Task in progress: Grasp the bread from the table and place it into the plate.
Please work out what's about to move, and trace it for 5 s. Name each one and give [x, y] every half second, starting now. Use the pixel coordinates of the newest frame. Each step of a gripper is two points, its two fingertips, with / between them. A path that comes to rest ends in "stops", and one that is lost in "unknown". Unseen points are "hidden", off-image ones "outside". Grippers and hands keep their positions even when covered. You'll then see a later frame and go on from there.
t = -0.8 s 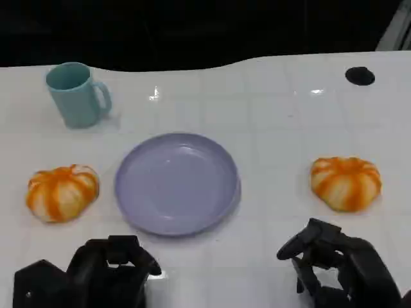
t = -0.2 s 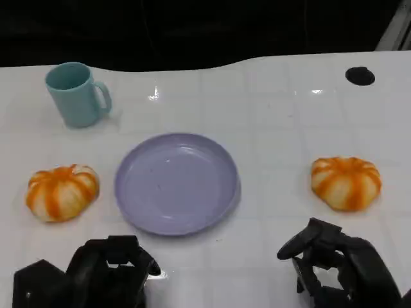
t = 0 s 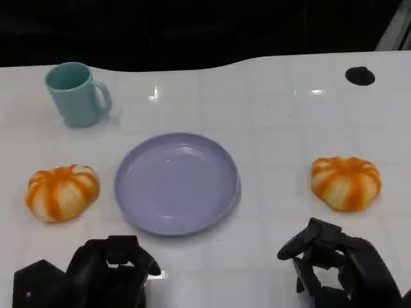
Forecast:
orange striped bread roll: [346, 184] [346, 184] [346, 184] [346, 184] [346, 184] [346, 184] [346, 184] [343, 180] [339, 182] [293, 176] [247, 170]
left gripper: [141, 298]/[158, 273] [142, 297]/[159, 272] [142, 297]/[159, 272] [143, 298]/[161, 272] [144, 298]/[162, 273] [146, 300]/[163, 275] [146, 301]/[164, 277] [147, 303]/[164, 279] stops
right gripper: [299, 290]/[279, 257] [297, 252]/[281, 226] [304, 238]/[291, 190] [323, 222]/[311, 159] [333, 218]/[321, 151] [336, 219]/[323, 156] [339, 214]/[329, 154] [334, 205]/[324, 164] [331, 211]/[323, 175] [290, 206]/[279, 171] [248, 201]/[234, 167]

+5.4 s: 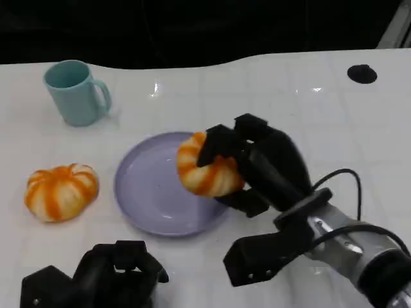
orange striped bread roll: [211, 165] [190, 166] [185, 175] [186, 181] stops
right gripper: [215, 198]/[199, 164] [196, 196]/[175, 161] [185, 198]/[161, 152] [178, 198]/[159, 140] [186, 202]/[171, 141] [206, 201]/[191, 156] [254, 212]/[236, 194] [295, 245]/[275, 225] [306, 264]/[284, 237] [309, 279]/[288, 246] [312, 285]/[290, 249]

